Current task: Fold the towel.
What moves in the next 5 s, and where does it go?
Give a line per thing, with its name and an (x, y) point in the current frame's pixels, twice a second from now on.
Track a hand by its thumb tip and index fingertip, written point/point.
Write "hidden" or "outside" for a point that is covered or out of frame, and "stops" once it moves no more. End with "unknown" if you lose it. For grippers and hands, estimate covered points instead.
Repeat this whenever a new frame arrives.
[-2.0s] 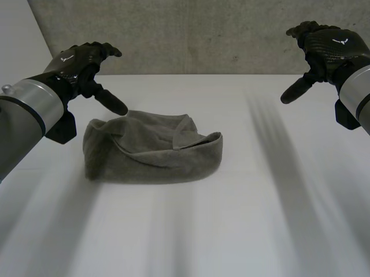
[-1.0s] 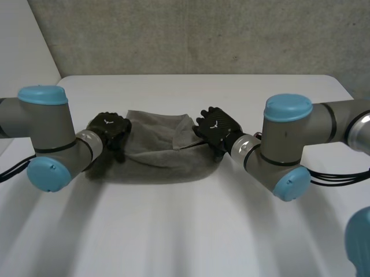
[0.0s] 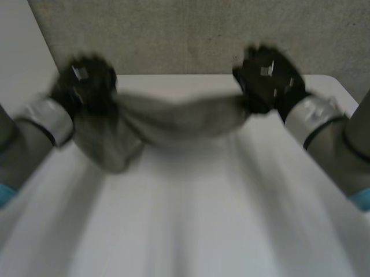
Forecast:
gray towel: (153, 124) (158, 146) (162, 168) (162, 168) (163, 167) (163, 166) (160, 165) (154, 163) (152, 163) (154, 164) (156, 164)
left robot hand: (110, 111)/(114, 99) (116, 154)/(126, 120) (123, 197)/(139, 141) (122, 188)/(136, 147) (122, 179)/(133, 152) (124, 177)/(135, 151) (136, 188)/(152, 136) (142, 187)/(158, 148) (139, 193)/(149, 169) (127, 194)/(134, 174) (114, 187)/(120, 171)
right robot hand: (247, 107)/(240, 89) (236, 160)/(219, 128) (225, 213)/(199, 167) (228, 201)/(208, 167) (230, 189)/(218, 166) (230, 178)/(224, 163) (228, 166)/(223, 153) (230, 153)/(227, 141) (231, 146)/(228, 135) (230, 149)/(228, 138) (231, 152)/(228, 140)

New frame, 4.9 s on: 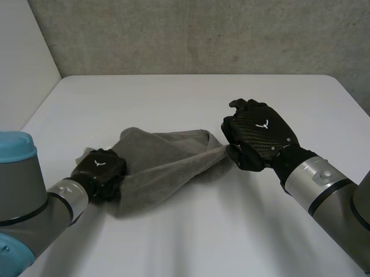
gray towel: (155, 165) (161, 158) (176, 85) (187, 62) (191, 102) (194, 143) (195, 159) (195, 159) (195, 159) (195, 159) (203, 159)
left robot hand: (116, 195)/(122, 178) (105, 156)/(110, 142) outside outside outside (117, 168)/(124, 150) stops
right robot hand: (230, 151)/(228, 140) (235, 154)/(228, 141) (237, 88)/(229, 69) (233, 64)/(221, 41) (227, 101)/(206, 77) (220, 137)/(191, 112) (219, 149)/(193, 129) (233, 144)/(211, 125) (243, 142)/(223, 119) (228, 145)/(212, 129) (283, 160)/(275, 145)

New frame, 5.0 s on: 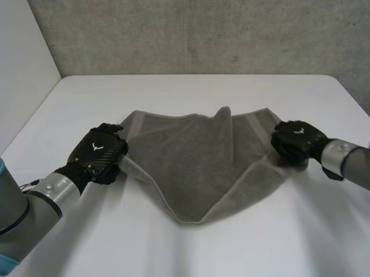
gray towel: (203, 159) (206, 162) (206, 162) (204, 159) (198, 129) (202, 16) (194, 142) (193, 144) (192, 145) (191, 146) (190, 147)
left robot hand: (117, 169)/(124, 152) (119, 171)/(125, 154) (119, 171)/(126, 154) (114, 167)/(121, 151) (104, 155)/(112, 140) outside (124, 168)/(132, 152) (122, 190)/(134, 156) (107, 179)/(117, 151) (93, 168)/(99, 147) (78, 156)/(82, 143)
right robot hand: (283, 160)/(275, 145) (297, 174)/(273, 134) (290, 203)/(260, 167) (285, 187)/(270, 171) (299, 140)/(285, 124) (296, 23)/(289, 7) (272, 167)/(261, 150) (279, 163)/(269, 147) (275, 173)/(263, 149) (270, 183)/(257, 152) (266, 192)/(251, 154)

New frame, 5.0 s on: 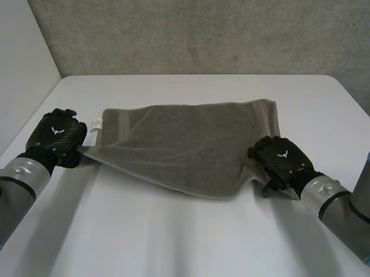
gray towel: (190, 147) (191, 149) (193, 145) (195, 131) (200, 137) (203, 156) (199, 170) (197, 172) (206, 166) (213, 177) (211, 184)
left robot hand: (78, 156)/(82, 143) (82, 158)/(86, 144) (77, 146)/(80, 133) (52, 100)/(55, 85) (53, 95)/(55, 82) (71, 114)/(74, 104) (86, 132)/(90, 124) (91, 138)/(95, 129) (83, 131)/(88, 121) (83, 153)/(88, 141) (90, 170)/(94, 158)
right robot hand: (266, 192)/(251, 154) (282, 195)/(270, 161) (299, 173)/(289, 149) (327, 119)/(320, 99) (346, 92)/(339, 75) (332, 105)/(323, 90) (304, 128)/(294, 115) (299, 133)/(288, 120) (324, 122)/(313, 109) (347, 146)/(334, 133) (321, 154)/(307, 138)

